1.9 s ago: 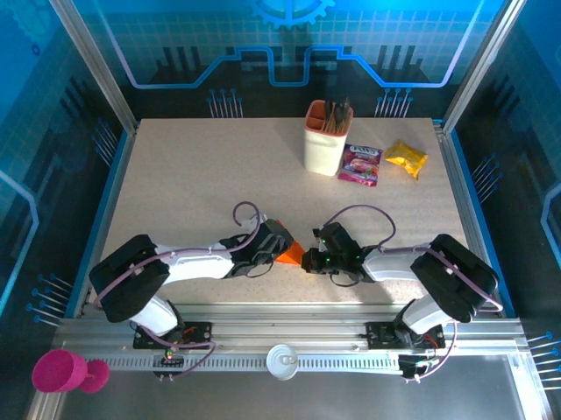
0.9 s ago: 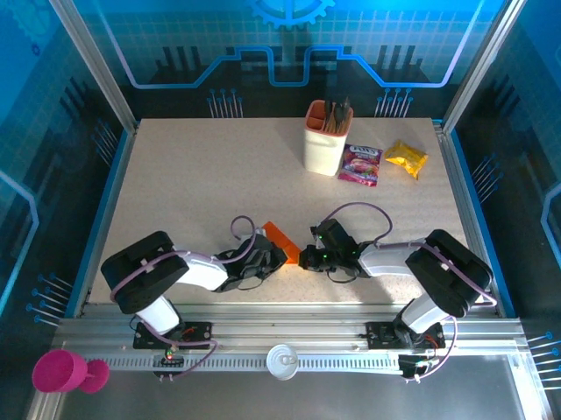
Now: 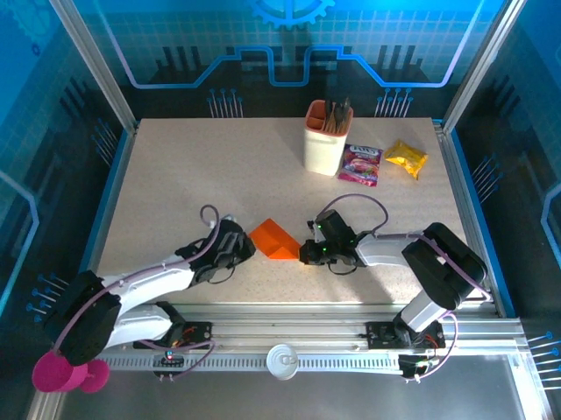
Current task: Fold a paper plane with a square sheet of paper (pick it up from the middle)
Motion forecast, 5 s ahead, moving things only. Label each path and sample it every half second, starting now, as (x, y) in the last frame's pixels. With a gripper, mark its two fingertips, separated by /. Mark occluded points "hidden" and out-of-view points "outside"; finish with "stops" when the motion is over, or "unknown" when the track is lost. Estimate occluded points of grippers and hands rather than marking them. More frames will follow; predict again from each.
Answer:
robot's left gripper: (251, 246)/(251, 245) (283, 254)/(283, 254) (286, 252)/(286, 252) (286, 252)/(286, 252) (286, 252)/(286, 252) (286, 252)/(286, 252) (286, 252)/(287, 252) (287, 252)/(287, 252) (286, 253)/(286, 253) (284, 253)/(285, 253) (260, 249)/(266, 249)
robot's right gripper: (302, 257)/(302, 257) (302, 256)/(302, 256) (312, 253)/(312, 253) (305, 254)/(305, 254) (293, 252)/(293, 252) (303, 252)/(303, 252) (320, 251)/(320, 251) (335, 252)/(335, 252) (300, 252)/(300, 252) stops

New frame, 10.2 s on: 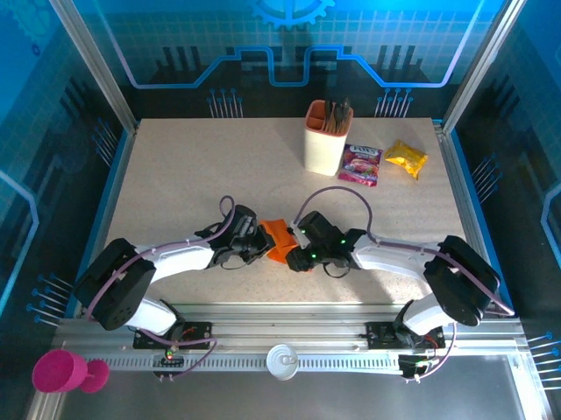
robot's left gripper: (274, 246)/(274, 245) (274, 245)/(274, 244) (273, 245)/(274, 244) (273, 245)/(273, 244) (273, 245)/(273, 244) (277, 238)/(277, 237) (282, 231)/(282, 231) (280, 233)/(280, 233) (275, 229)/(284, 223) (260, 239)/(260, 239) (271, 248)/(271, 248)
robot's right gripper: (290, 261)/(298, 256) (290, 262)/(297, 257) (296, 262)/(301, 259) (302, 265)/(306, 262) (303, 265)/(303, 265) (299, 264)/(300, 264) (297, 264)/(297, 264) (293, 263)/(294, 263) (291, 264)/(291, 264) stops

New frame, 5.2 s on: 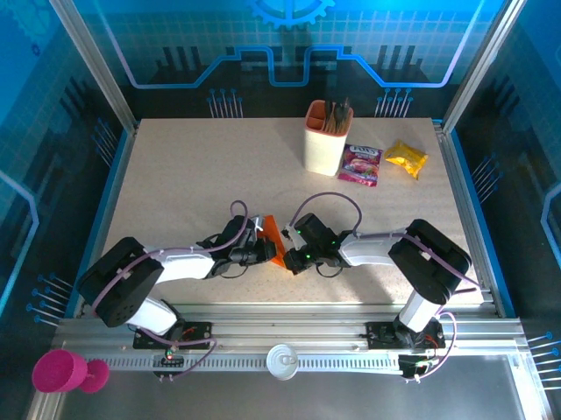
robot's left gripper: (276, 250)/(276, 250) (283, 242)/(283, 242) (285, 237)/(285, 237) (282, 234)/(282, 234) (278, 231)/(279, 231) stops
robot's right gripper: (287, 264)/(287, 264) (287, 264)/(287, 264) (287, 264)/(287, 264) (287, 264)/(287, 264) (287, 264)/(287, 264) (288, 264)/(293, 262) (291, 258)/(292, 258) (275, 251)/(276, 251) (280, 252)/(280, 252) (282, 254)/(283, 254) (290, 260)/(291, 260)

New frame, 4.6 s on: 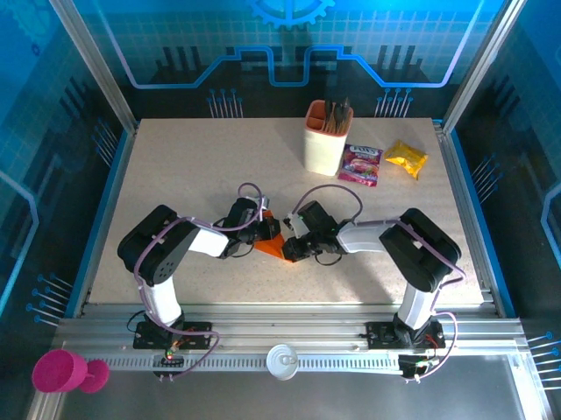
robot's left gripper: (278, 226)/(278, 226) (279, 226)/(279, 226) (279, 226)/(279, 226) (279, 226)/(279, 226) (279, 225)/(279, 225) (268, 227)/(277, 225) (275, 239)/(276, 239) (277, 247)/(277, 247) (275, 248)/(275, 248) (270, 241)/(270, 241) (265, 235)/(265, 235)
robot's right gripper: (284, 255)/(284, 255) (292, 262)/(292, 262) (306, 271)/(306, 271) (286, 249)/(286, 249) (286, 255)/(286, 255) stops

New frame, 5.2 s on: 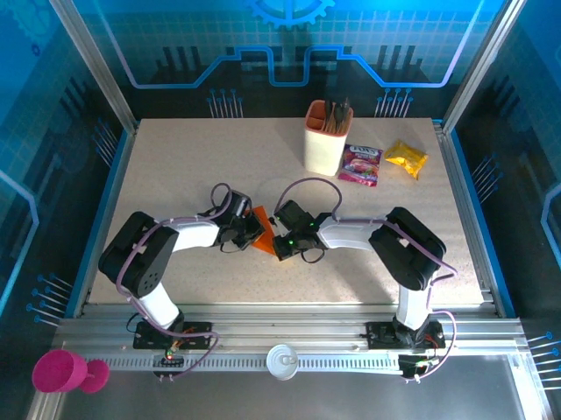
robot's left gripper: (261, 232)/(261, 232) (255, 226)/(256, 226) (243, 216)/(243, 216) (230, 207)/(230, 207) (220, 206)/(220, 205) (253, 234)/(253, 234) (246, 231)/(247, 230) (235, 222)/(235, 222) (213, 208)/(213, 207) (249, 222)/(249, 222) (256, 232)/(256, 232)
robot's right gripper: (281, 254)/(281, 254) (276, 251)/(277, 251) (276, 250)/(276, 250) (276, 250)/(276, 250) (277, 257)/(277, 257) (278, 258)/(278, 258) (278, 258)/(278, 258) (277, 258)/(277, 258) (277, 258)/(277, 258) (278, 261)/(278, 261) (283, 267)/(287, 265)

